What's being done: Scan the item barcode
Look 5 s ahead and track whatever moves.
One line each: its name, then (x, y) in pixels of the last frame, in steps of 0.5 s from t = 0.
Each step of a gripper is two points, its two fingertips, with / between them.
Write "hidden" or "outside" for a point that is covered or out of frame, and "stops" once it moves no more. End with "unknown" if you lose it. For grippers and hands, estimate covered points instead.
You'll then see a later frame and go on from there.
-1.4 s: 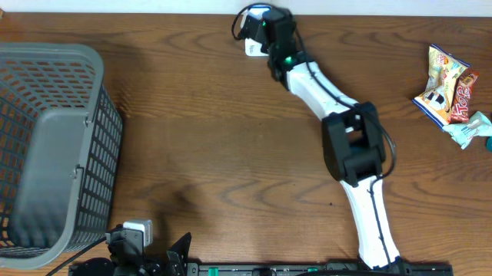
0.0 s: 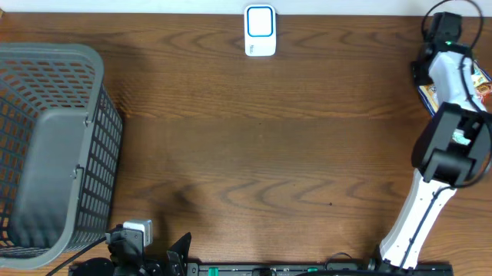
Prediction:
robot's right gripper: (431, 72)/(471, 65) outside outside outside outside outside (450, 184)/outside (411, 146)/(450, 161) (394, 150)/(429, 168) stops

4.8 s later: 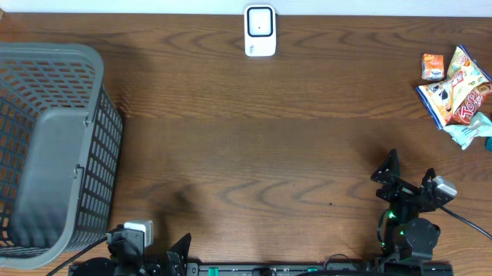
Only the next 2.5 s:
robot's left gripper: (149, 231)/(188, 237) (134, 178)/(181, 194) (125, 153)/(169, 157) stops

